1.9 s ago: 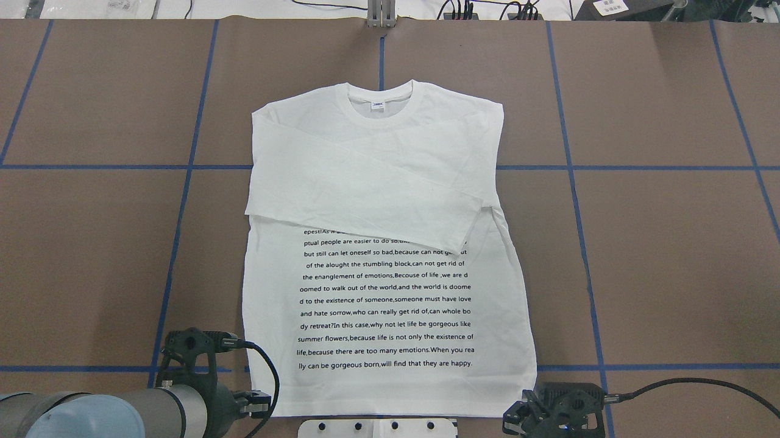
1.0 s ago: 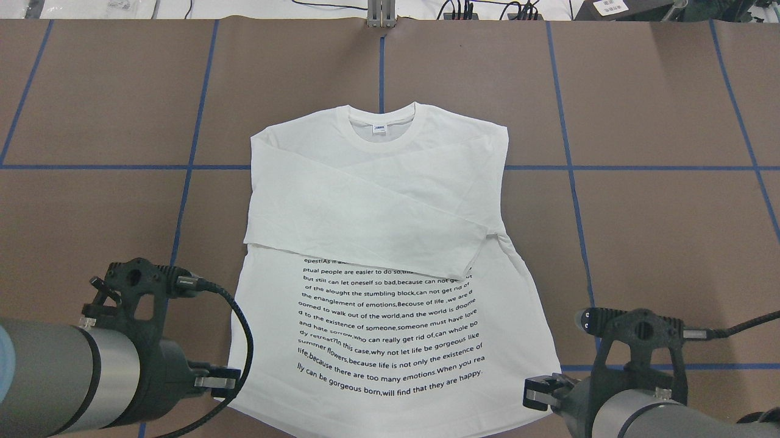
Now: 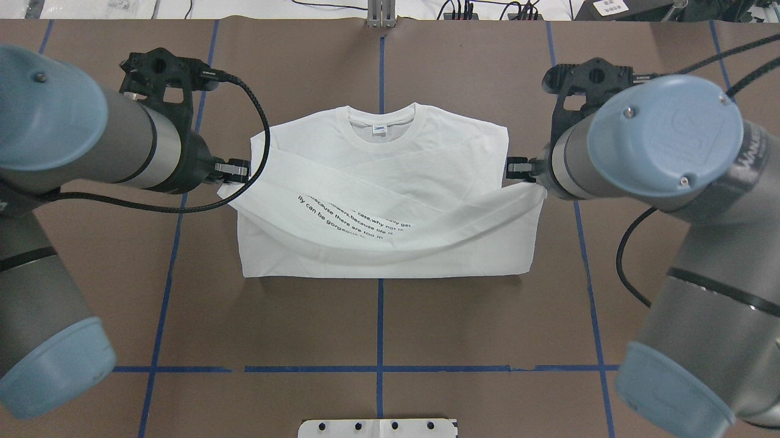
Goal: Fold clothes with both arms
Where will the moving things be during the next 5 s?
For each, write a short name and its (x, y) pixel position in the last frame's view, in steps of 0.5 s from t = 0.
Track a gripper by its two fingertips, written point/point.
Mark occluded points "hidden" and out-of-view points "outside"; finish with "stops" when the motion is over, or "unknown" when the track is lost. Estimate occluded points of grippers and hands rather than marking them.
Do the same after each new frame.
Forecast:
white printed T-shirt: (384, 198) (385, 189) (383, 187) (383, 187) (383, 187) (383, 187) (383, 187) (383, 187) (383, 187) (334, 185) (293, 162)
robot's left gripper: (227, 178)/(227, 178) (246, 131)/(246, 131) (253, 131)/(253, 131) (254, 132)/(254, 132) (231, 133)/(260, 140) (221, 203)/(265, 209) (234, 237)/(272, 241) (257, 240)/(278, 242) (262, 238)/(263, 238) (199, 175)/(201, 176) (179, 76)/(180, 76)
robot's right gripper: (540, 180)/(541, 180) (532, 118)/(533, 118) (513, 123)/(514, 123) (508, 131)/(510, 131) (493, 124)/(527, 122) (486, 126)/(532, 123) (487, 126)/(532, 123) (487, 127)/(533, 124) (487, 127)/(532, 123) stops

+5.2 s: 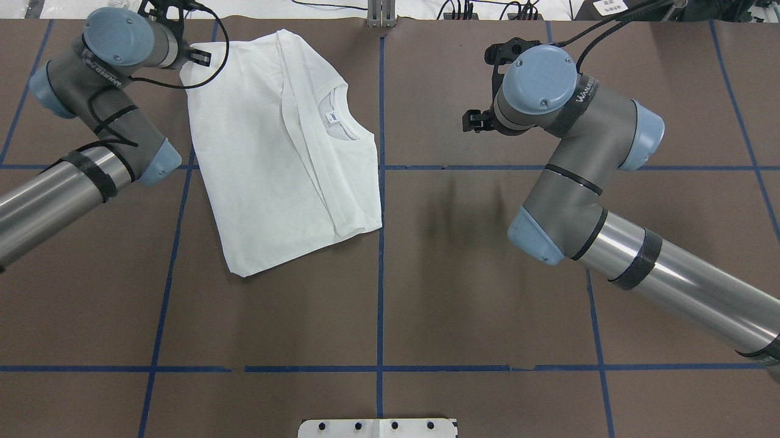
white printed T-shirt: (280, 152) (279, 148) (279, 148) (279, 148) (279, 148) (279, 148) (279, 148) (311, 162) (347, 181) (364, 192) (364, 192)
robot's left gripper: (191, 56)/(192, 57) (181, 41)/(204, 49) (163, 39)/(205, 55) (163, 41)/(204, 56) (163, 41)/(204, 57) (163, 42)/(204, 57) (162, 43)/(203, 59) (163, 44)/(204, 60) stops
robot's right gripper: (478, 128)/(523, 124) (450, 123)/(495, 123) (360, 112)/(400, 123) (340, 133)/(373, 144) (347, 137)/(379, 145) (353, 139)/(380, 146) (360, 143)/(362, 143) (382, 148)/(384, 148) (432, 198)/(434, 199) (442, 202)/(460, 204) (393, 151)/(438, 156)

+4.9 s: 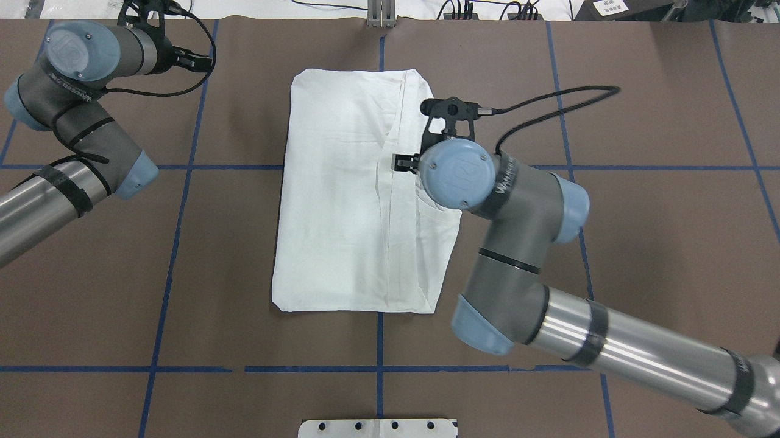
robot's right gripper: (409, 162)/(452, 166) (366, 138)/(408, 142) (371, 151)/(411, 152) (379, 157)/(418, 153) (398, 161)/(438, 152) (452, 164)/(491, 149) (460, 154)/(503, 138) (407, 144)/(453, 137) (393, 119)/(436, 113) (412, 125)/(452, 118) (444, 128)/(483, 117)

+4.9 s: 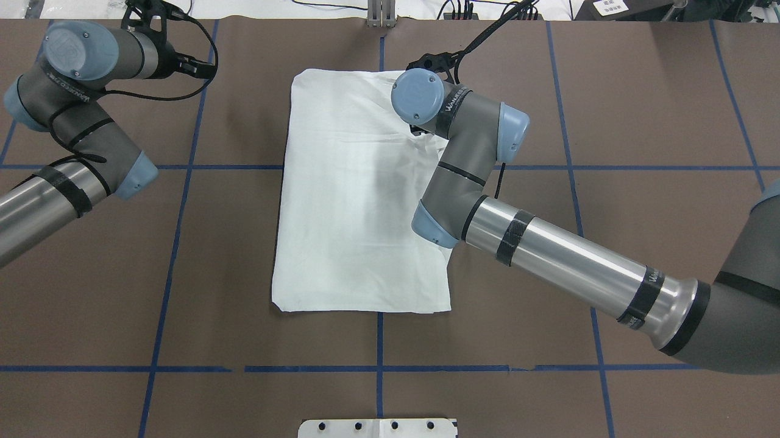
robot's left gripper: (172, 54)/(211, 69) (178, 56)/(216, 71) (186, 75)/(224, 86) (184, 166)/(220, 171) (222, 245)/(262, 247) (269, 256)/(310, 256) (268, 257)/(310, 258) (265, 264)/(307, 265) (267, 275)/(305, 276) (265, 287)/(298, 288) (267, 294)/(296, 296)
robot's right gripper: (435, 129)/(474, 119) (453, 116)/(494, 104) (436, 126)/(484, 122) (447, 197)/(498, 204) (446, 231)/(497, 239) stops

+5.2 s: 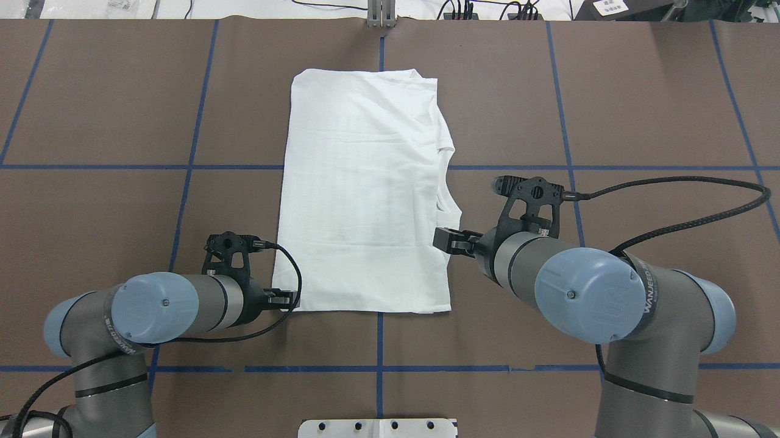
robot's left gripper: (267, 295)/(297, 297) (269, 297)/(299, 299) (273, 299)/(299, 301) (277, 299)/(299, 301) (289, 300)/(290, 300) stops
robot's right gripper: (446, 234)/(496, 242) (446, 234)/(497, 242) (446, 234)/(497, 242) (447, 234)/(497, 242) (450, 235)/(500, 244) (450, 247)/(495, 269) (427, 259)/(462, 287) (416, 271)/(448, 298) (415, 277)/(446, 303) stops

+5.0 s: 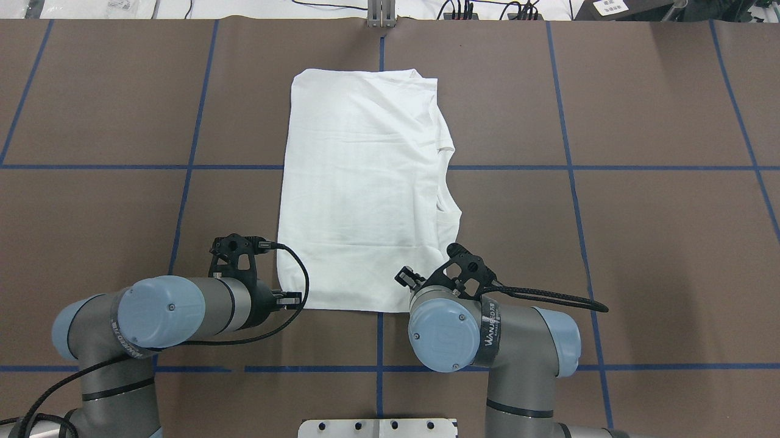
white printed T-shirt: (366, 192) (366, 192) (366, 192) (366, 192) (369, 198) (380, 218) (381, 256) (382, 255) (379, 240) (378, 233) (377, 226)
robot's left gripper: (291, 298)/(293, 298) (292, 298)/(293, 298) (293, 298)/(294, 298) (293, 297)/(295, 297) (295, 298)/(296, 298) (293, 305)/(295, 305) (282, 336)/(285, 336) (291, 306)/(293, 307) (299, 239)/(301, 239) (312, 193)/(313, 193) (321, 177)/(323, 177)
robot's right gripper: (414, 279)/(440, 301) (410, 281)/(425, 293) (406, 277)/(425, 294) (402, 275)/(422, 293) (411, 279)/(414, 281) (429, 284)/(432, 286) (450, 317)/(453, 320) (446, 297)/(450, 300) (429, 246)/(433, 249) (424, 205)/(427, 208) (419, 177)/(422, 179)

